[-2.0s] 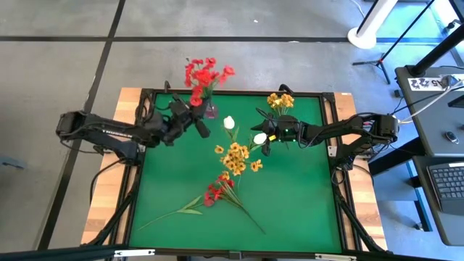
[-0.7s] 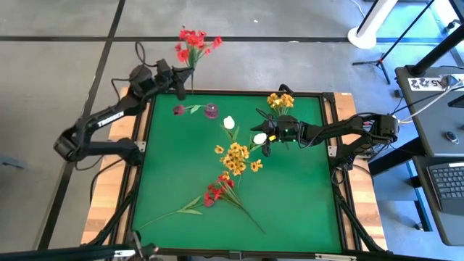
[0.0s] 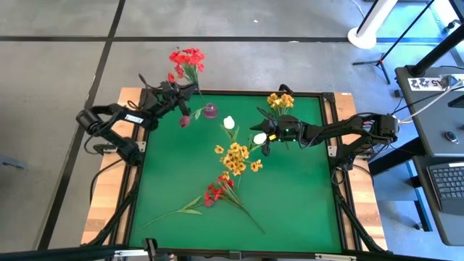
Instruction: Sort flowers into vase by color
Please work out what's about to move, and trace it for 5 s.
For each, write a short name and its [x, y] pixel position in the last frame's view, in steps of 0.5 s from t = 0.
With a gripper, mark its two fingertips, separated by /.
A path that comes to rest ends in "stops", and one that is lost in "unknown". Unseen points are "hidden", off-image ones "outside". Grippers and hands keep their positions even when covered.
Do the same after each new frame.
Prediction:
red flower bunch: [188, 69] [190, 71] [197, 71] [203, 74] [205, 76] [219, 80] [227, 80] stops
purple tulip: [193, 115] [196, 116] [198, 116] [202, 113] [204, 113] [205, 114] [202, 114] [197, 114] [192, 112] stops
robot's left gripper: [197, 85]/[197, 85] [199, 86]/[199, 86] [204, 85]/[204, 85] [206, 88]/[206, 88] [207, 89]/[207, 89] [208, 93]/[210, 97] [200, 93]/[206, 99] [179, 89]/[186, 94] [166, 105]/[174, 109] [168, 108]/[173, 112] [184, 134]/[183, 140]

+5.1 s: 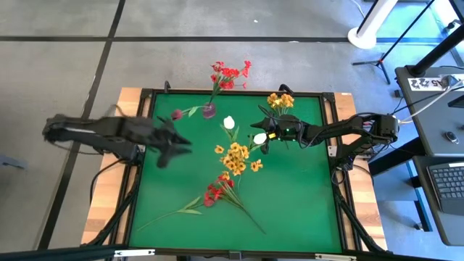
purple tulip: [183, 210] [183, 210] [183, 210] [183, 210] [184, 199] [183, 168] [173, 133] [193, 153] [184, 131] [172, 88] [177, 70]
robot's left gripper: [191, 146]/[191, 152] [201, 180]/[201, 189] [184, 204]/[186, 212] [179, 207]/[181, 214] [180, 205]/[180, 206] [183, 172]/[183, 172] [164, 121]/[164, 121] [193, 154]/[193, 154] [200, 132]/[200, 132] [172, 91]/[172, 91] [184, 70]/[184, 70]

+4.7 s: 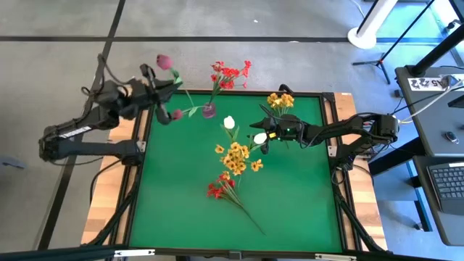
purple tulip: [188, 112] [188, 112] [188, 112] [193, 112] [198, 113] [200, 113] [190, 112] [185, 111] stops
purple tulip: [176, 78] [178, 64] [185, 70] [190, 72] [194, 74] [197, 75] [198, 77] [200, 79] [203, 81] [200, 84] [187, 90]
robot's left gripper: [181, 82]/[181, 82] [182, 69]/[182, 69] [187, 76]/[187, 76] [197, 79]/[197, 79] [202, 80]/[202, 80] [201, 78]/[201, 78] [202, 79]/[202, 79] [202, 82]/[202, 82] [204, 84]/[204, 84] [203, 85]/[206, 89] [192, 84]/[198, 91]

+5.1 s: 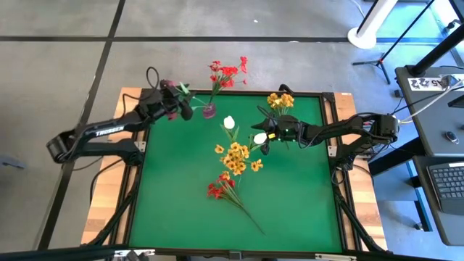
purple tulip: [183, 91] [179, 96] [179, 93] [187, 93] [188, 94] [188, 94] [186, 94] [188, 94] [188, 96] [187, 98] [185, 101]
robot's left gripper: [190, 86]/[196, 93] [182, 91]/[188, 98] [181, 88]/[189, 96] [192, 91]/[199, 100] [186, 94]/[193, 103] [182, 100]/[190, 108] [180, 99]/[187, 107] [186, 99]/[193, 106] [185, 102]/[187, 104] [180, 104]/[183, 108] [175, 102]/[180, 111]

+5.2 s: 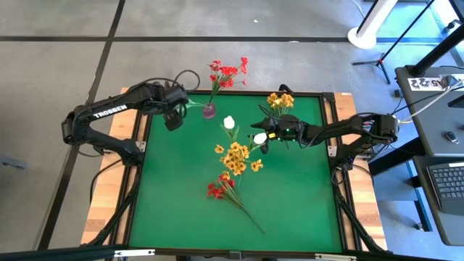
yellow flower bunch: [281, 112] [281, 112] [281, 112] [281, 112] [281, 112] [281, 112] [283, 108] [287, 98] [291, 88] [284, 99] [269, 123]
robot's left gripper: [166, 102]/[172, 112] [164, 102]/[170, 112] [158, 85]/[166, 95] [181, 103]/[186, 114] [196, 131]/[200, 143] [203, 147]/[205, 160] [202, 150]/[205, 162] [202, 149]/[205, 160] stops
robot's right gripper: [248, 135]/[251, 126] [248, 135]/[251, 126] [248, 135]/[251, 126] [249, 138]/[252, 128] [275, 124]/[283, 118] [283, 130]/[291, 125] [279, 133]/[285, 130] [279, 124]/[280, 124] [287, 106]/[287, 106] [280, 131]/[280, 131] [267, 151]/[267, 151]

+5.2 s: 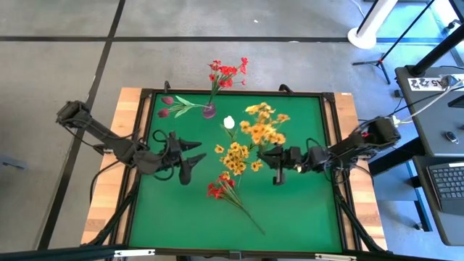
yellow flower bunch: [263, 133] [251, 135] [238, 138] [231, 141] [232, 145] [234, 149] stops
robot's left gripper: [202, 144]/[206, 155] [209, 149]/[213, 158] [217, 152]/[222, 162] [218, 152]/[222, 161] [217, 153]/[221, 163] [217, 153]/[221, 163] [216, 156]/[219, 166] [202, 160]/[205, 170] stops
robot's right gripper: [258, 154]/[258, 154] [245, 157]/[245, 157] [236, 156]/[236, 155] [234, 157]/[234, 156] [235, 162]/[237, 157] [242, 162]/[244, 157] [255, 158]/[256, 153] [264, 178]/[265, 172] [251, 210]/[252, 205] [241, 211]/[245, 197] [245, 208]/[247, 200]

